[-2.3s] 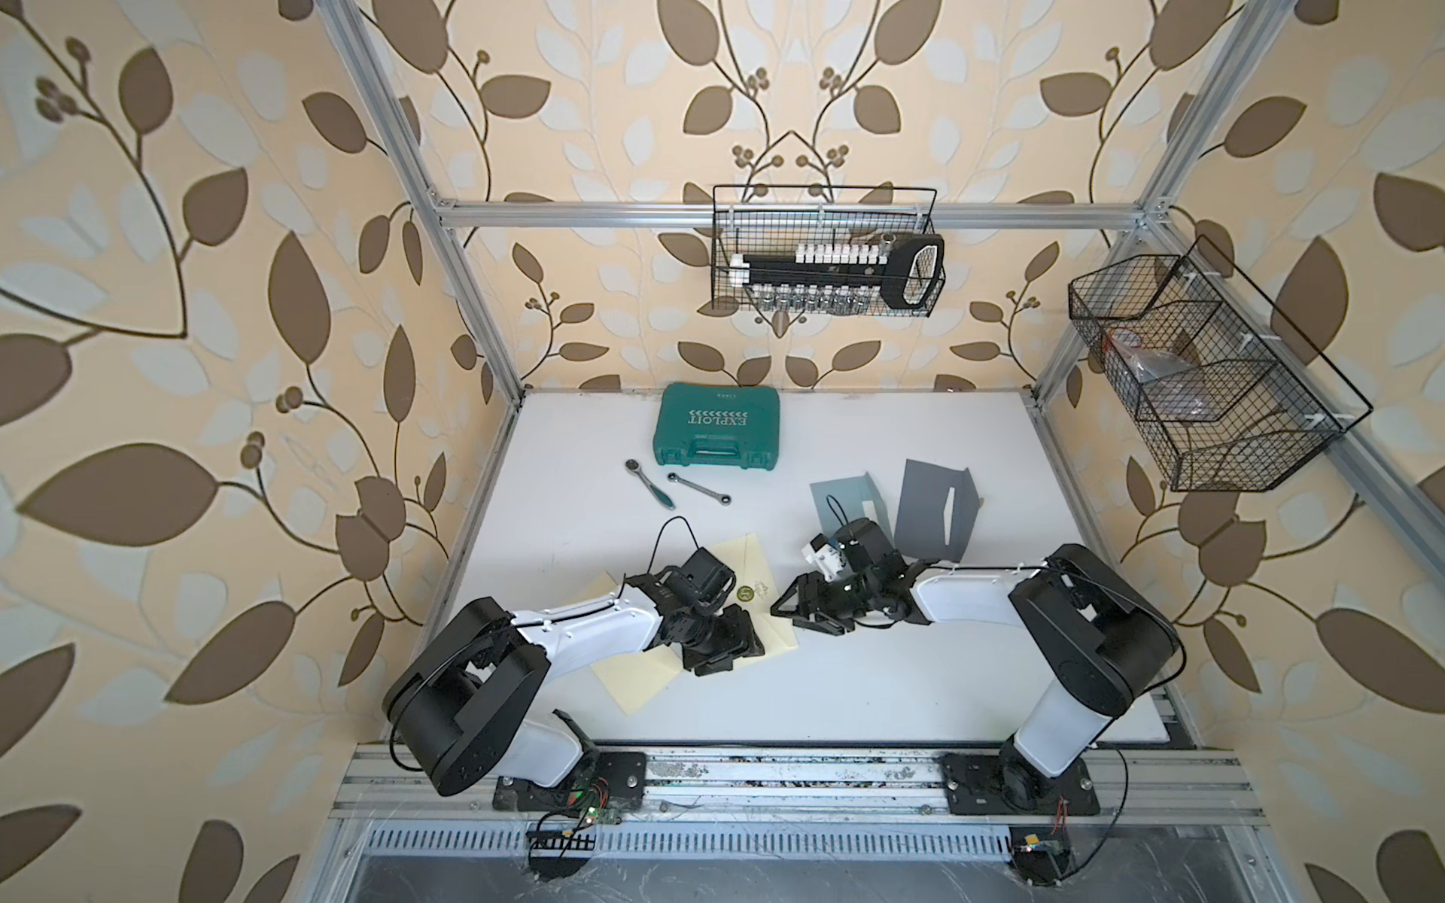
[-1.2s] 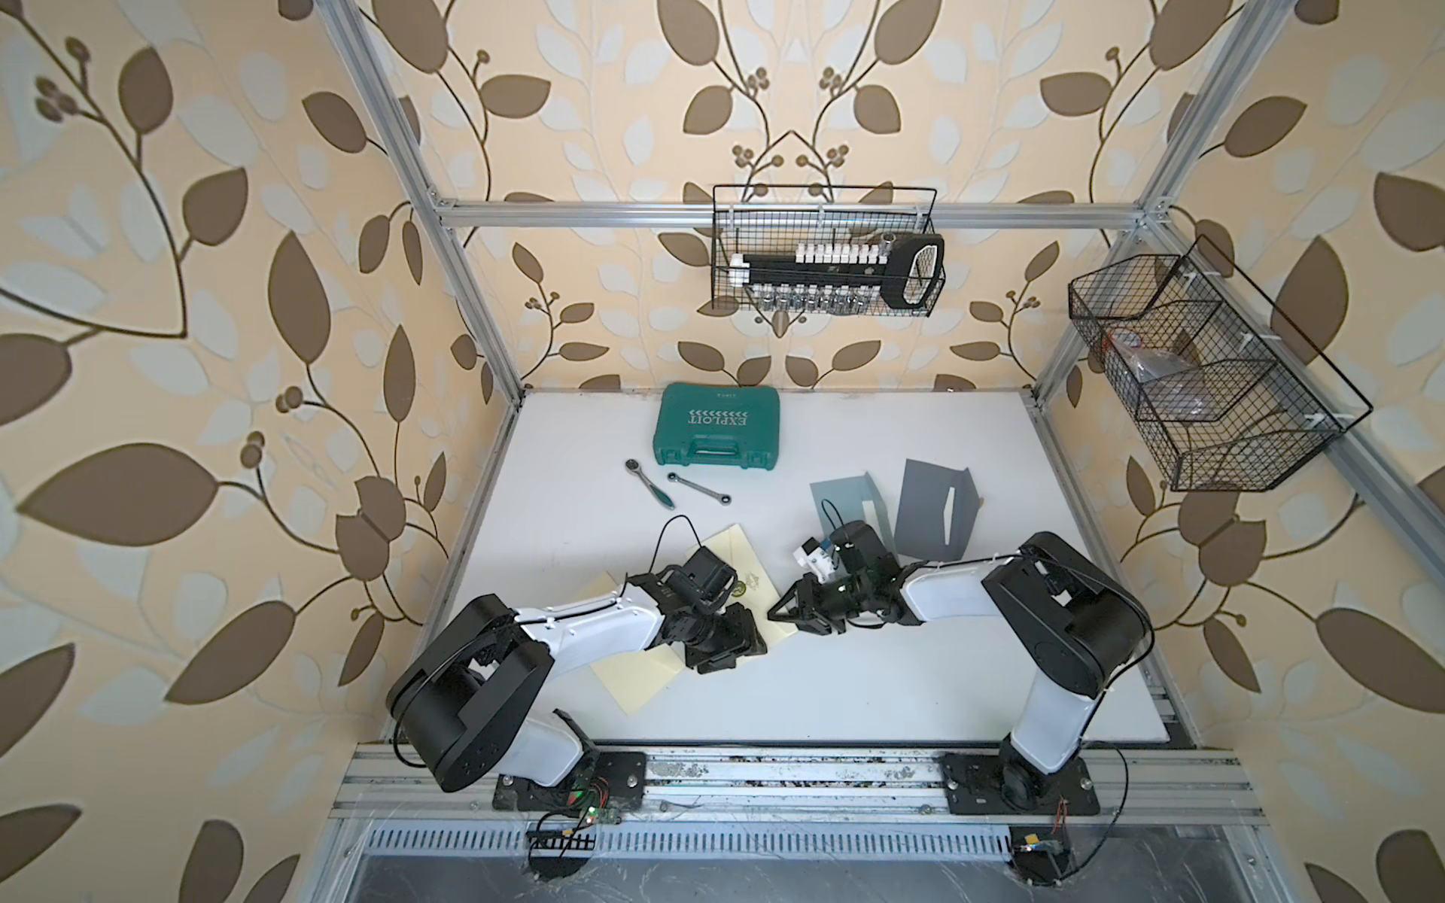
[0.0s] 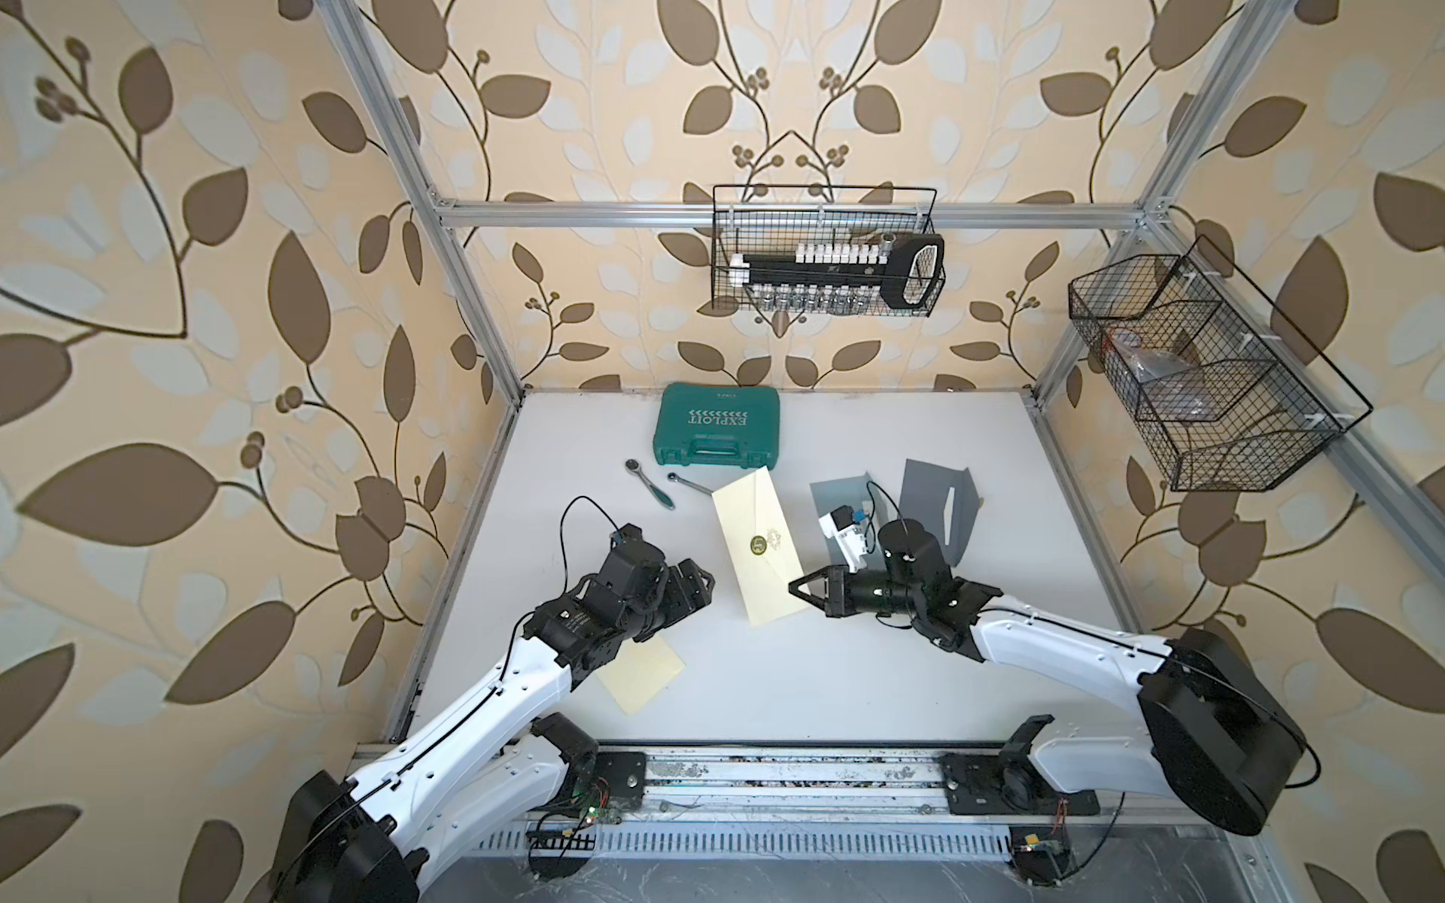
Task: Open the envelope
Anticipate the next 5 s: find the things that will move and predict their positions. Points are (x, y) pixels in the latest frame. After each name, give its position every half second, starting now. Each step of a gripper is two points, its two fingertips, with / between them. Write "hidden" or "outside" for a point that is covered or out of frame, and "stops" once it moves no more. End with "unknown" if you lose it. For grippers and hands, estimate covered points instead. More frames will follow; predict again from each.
cream envelope with green seal: (761, 546) (770, 531) (779, 533) (792, 517) (802, 505) (794, 512) (787, 512) stops
robot's left gripper: (671, 605)/(711, 580) (684, 575)/(721, 548) (696, 536)/(730, 506) (716, 528)/(746, 498) (738, 528)/(765, 499) (757, 508)/(779, 483) (757, 505)/(778, 482) (761, 501)/(781, 479) (762, 496)/(778, 478) (760, 496)/(773, 482) (755, 498)/(765, 488)
robot's right gripper: (790, 588)/(791, 588) (800, 577)/(801, 577) (810, 582)/(811, 581) (819, 571)/(819, 571) (829, 557)/(830, 557) (826, 566)/(827, 566) (822, 568)/(823, 568) stops

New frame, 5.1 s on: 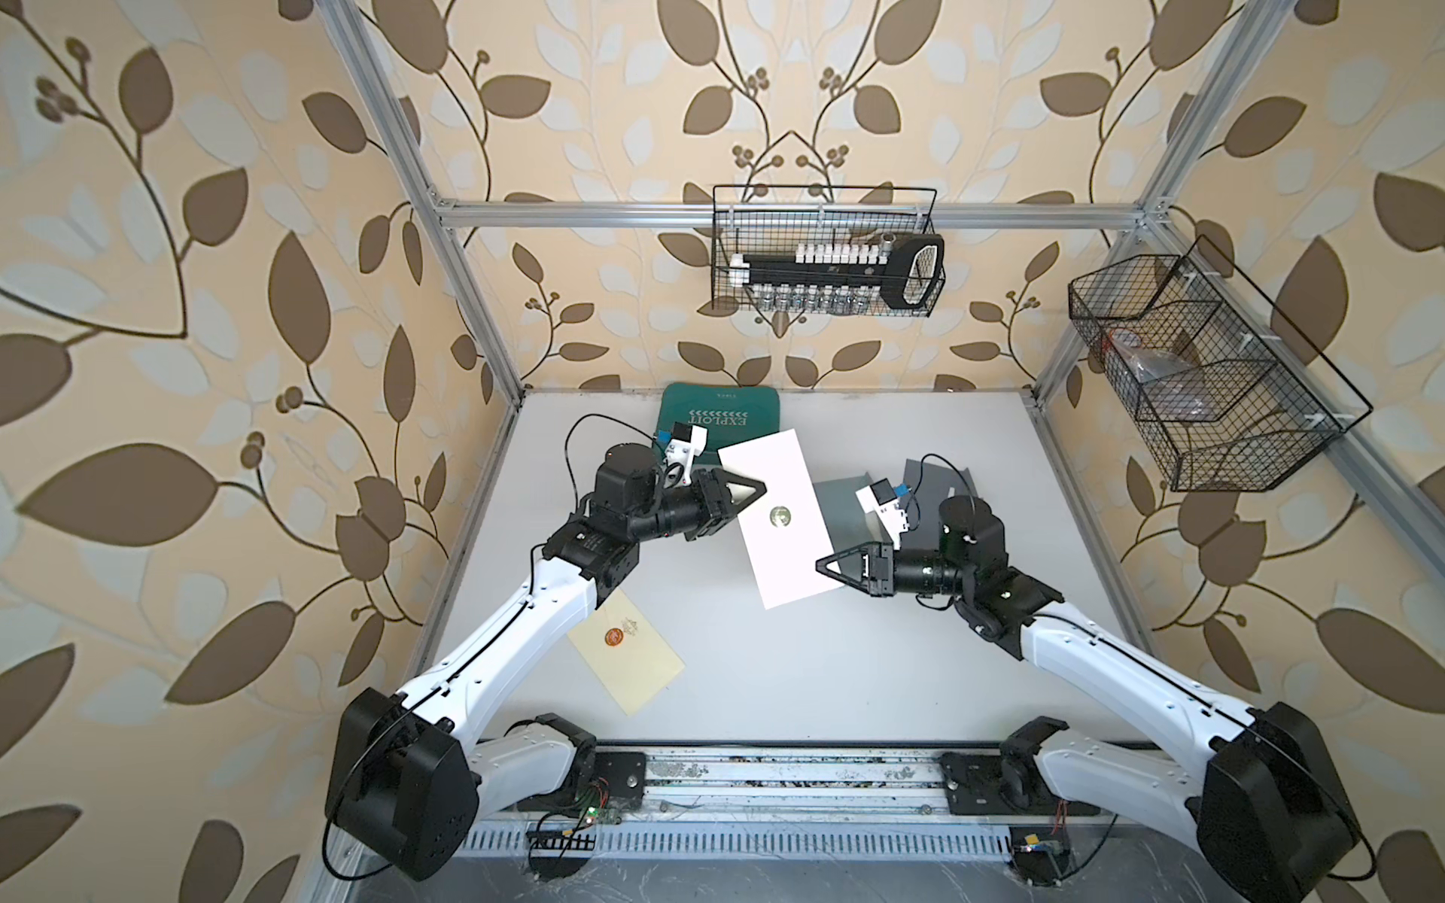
cream envelope with green seal: (781, 519) (786, 524) (786, 526) (774, 542) (774, 570) (775, 576) (782, 570) (786, 575) (788, 580) stops
robot's left gripper: (755, 497)/(765, 488) (754, 490)/(760, 485) (756, 489)/(757, 488) (750, 504)/(752, 504) (767, 534)/(769, 534) (769, 545)/(770, 545) (781, 544)/(782, 545) (782, 548)/(784, 549) (786, 554)/(787, 554) stops
robot's right gripper: (817, 566)/(818, 566) (820, 573)/(820, 573) (820, 573)/(820, 573) (830, 568)/(841, 570) (873, 526)/(894, 561) (852, 546)/(875, 570) (825, 559)/(857, 570) stops

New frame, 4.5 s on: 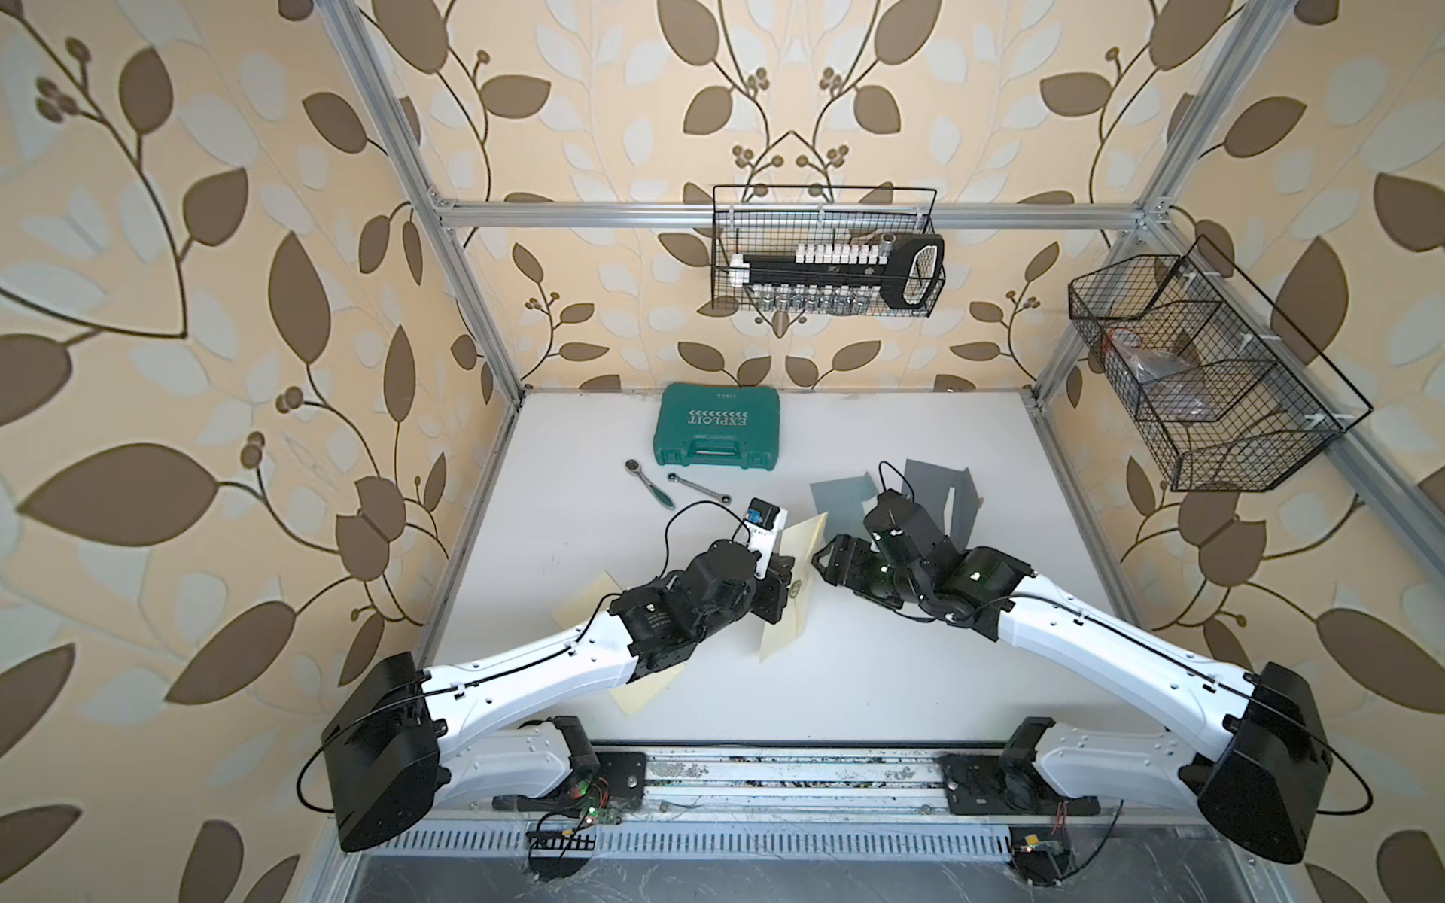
cream envelope with green seal: (790, 587) (790, 587) (788, 587) (788, 586) (791, 584) (794, 581) (789, 572) (782, 552) (795, 545) stops
robot's left gripper: (791, 561)/(793, 562) (790, 561)/(792, 561) (787, 561)/(789, 561) (786, 562)/(788, 562) (785, 563)/(786, 563) (780, 559)/(782, 559) (777, 555)/(778, 556) (753, 519)/(754, 518) (766, 515)/(767, 515) stops

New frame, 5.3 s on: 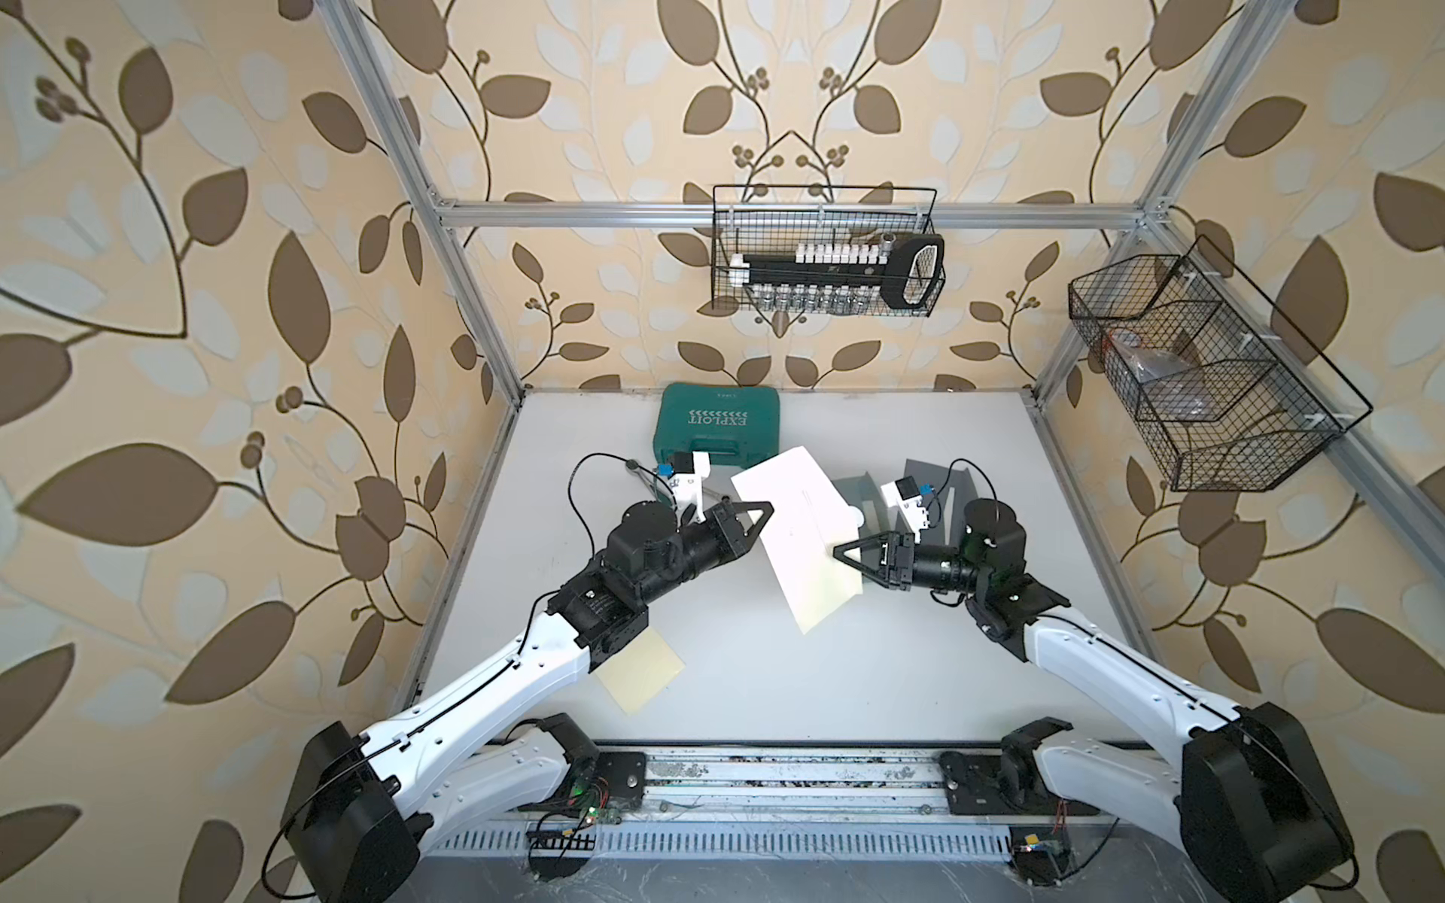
cream envelope with green seal: (802, 535) (800, 535) (801, 535) (799, 536) (804, 549) (795, 576) (781, 582) (777, 566) stops
robot's left gripper: (770, 508)/(771, 508) (767, 505)/(768, 505) (765, 503)/(766, 502) (754, 509)/(756, 508) (719, 534)/(753, 513) (675, 546)/(720, 518) (671, 551)/(719, 525) (673, 553)/(721, 527) (674, 557)/(723, 531) (646, 576)/(691, 540) (622, 620)/(659, 573)
robot's right gripper: (834, 553)/(837, 557) (834, 552)/(836, 556) (830, 554)/(831, 557) (832, 553)/(832, 554) (833, 558)/(834, 559) (819, 585)/(820, 586) (806, 591)/(807, 592) (803, 575)/(805, 576) (815, 562)/(829, 565) (819, 567)/(853, 574) (768, 594)/(802, 588)

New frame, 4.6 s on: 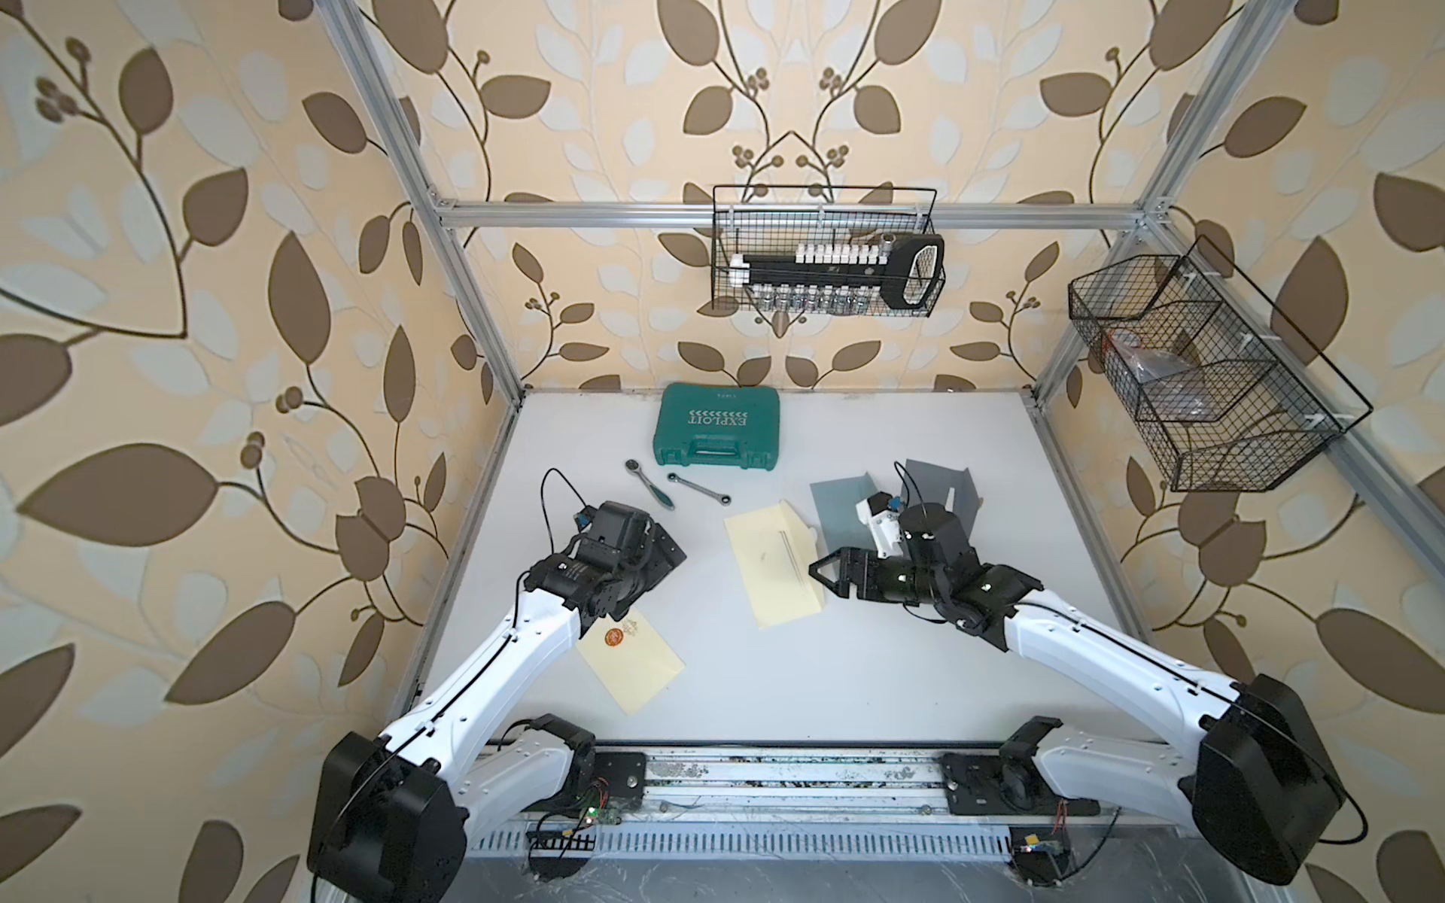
cream envelope with red seal: (619, 643) (619, 643) (621, 643) (689, 628) stops
robot's left gripper: (633, 588)/(674, 548) (624, 625)/(661, 579) (632, 636)/(669, 590) (701, 622)/(745, 588) (653, 612)/(694, 570) (636, 636)/(673, 589) (638, 646)/(674, 598) (646, 645)/(681, 598) (649, 648)/(684, 600) (655, 648)/(690, 601) (662, 646)/(697, 602)
robot's right gripper: (810, 570)/(844, 575) (760, 599)/(795, 592) (751, 610)/(786, 602) (753, 609)/(791, 606) (743, 610)/(779, 608) (714, 630)/(750, 626) (709, 639)/(746, 635) (708, 645)/(746, 642) (704, 637)/(740, 633) stops

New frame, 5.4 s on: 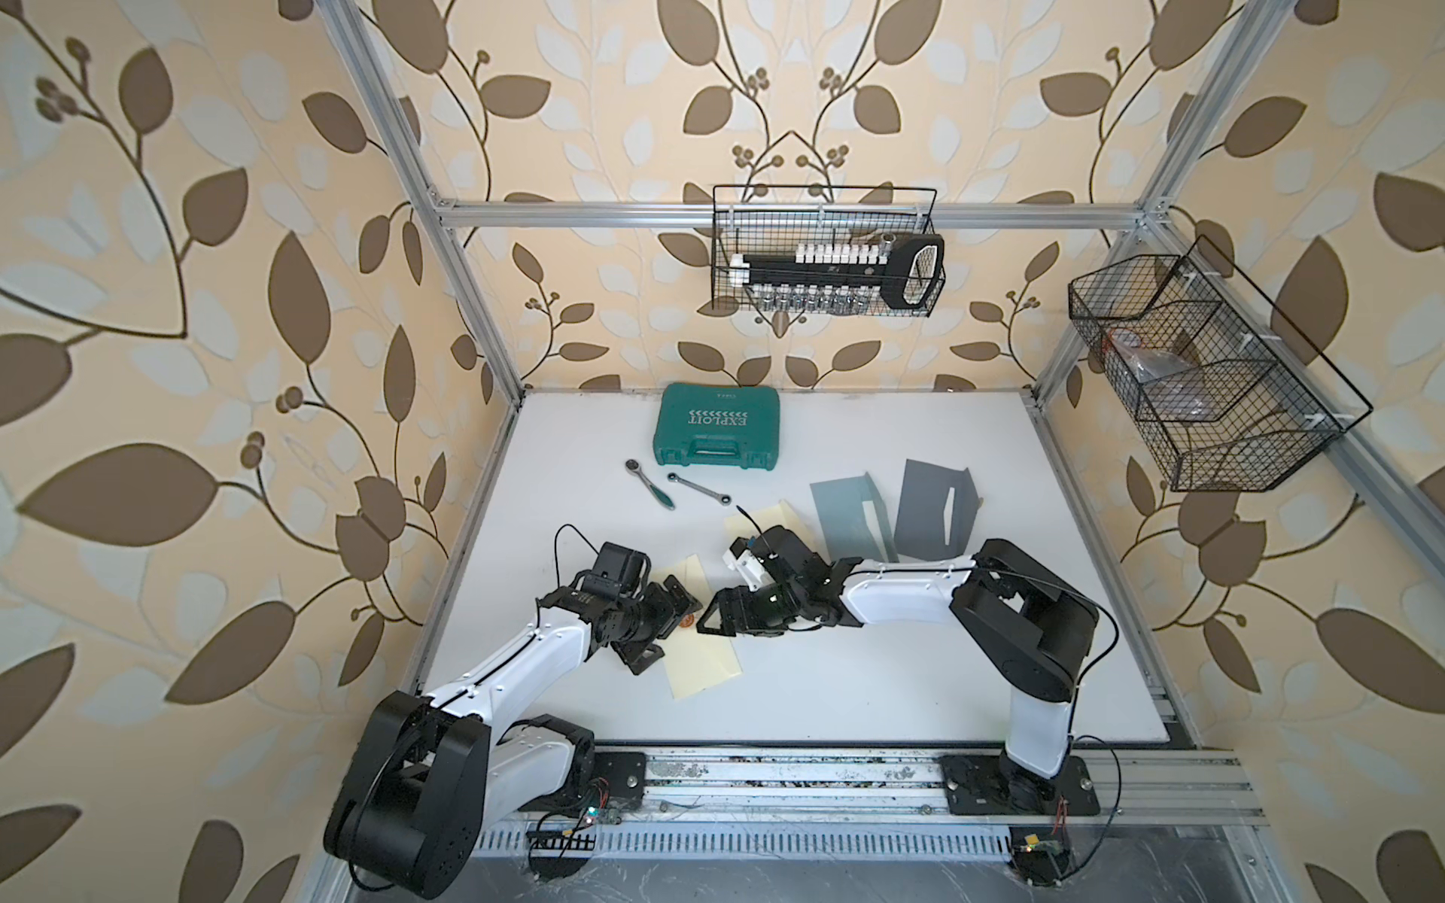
robot's left gripper: (663, 651)/(700, 607) (669, 646)/(705, 602) (664, 652)/(700, 609) (681, 670)/(720, 630) (684, 671)/(722, 630) (670, 677)/(707, 636) (673, 679)/(705, 643) stops

